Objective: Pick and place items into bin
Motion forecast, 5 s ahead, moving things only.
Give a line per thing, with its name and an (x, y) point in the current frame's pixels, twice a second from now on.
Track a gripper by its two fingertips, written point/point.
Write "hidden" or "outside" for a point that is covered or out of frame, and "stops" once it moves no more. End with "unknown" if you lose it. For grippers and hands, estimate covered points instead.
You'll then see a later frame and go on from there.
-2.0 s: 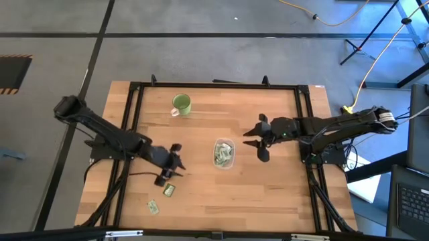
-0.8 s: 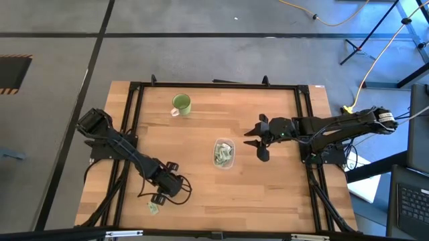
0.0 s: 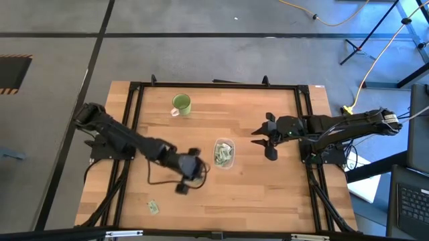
robot's left gripper: (201, 179)/(201, 179) (224, 151)/(224, 151) (218, 147)/(218, 151) (176, 172)/(177, 176) (154, 197)/(156, 201) (150, 203)/(152, 206) (151, 206)/(152, 208) (154, 207)/(154, 207) (185, 182)/(185, 182) (219, 151)/(219, 151) (221, 149)/(221, 149)

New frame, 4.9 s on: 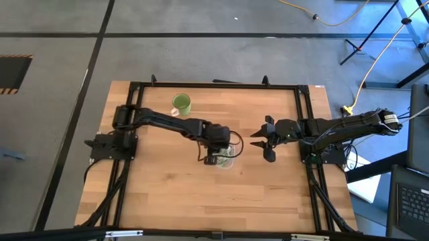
robot's left gripper: (220, 150)/(220, 150) (222, 150)/(222, 152) (223, 140)/(222, 144) (195, 129)/(194, 133) (172, 120)/(172, 124) (168, 120)/(169, 124) (166, 113)/(167, 116) stops
robot's right gripper: (250, 144)/(251, 137) (250, 144)/(251, 137) (254, 142)/(254, 135) (264, 134)/(265, 127) (272, 125)/(274, 119) (271, 126)/(272, 120) (271, 126)/(273, 119) stops

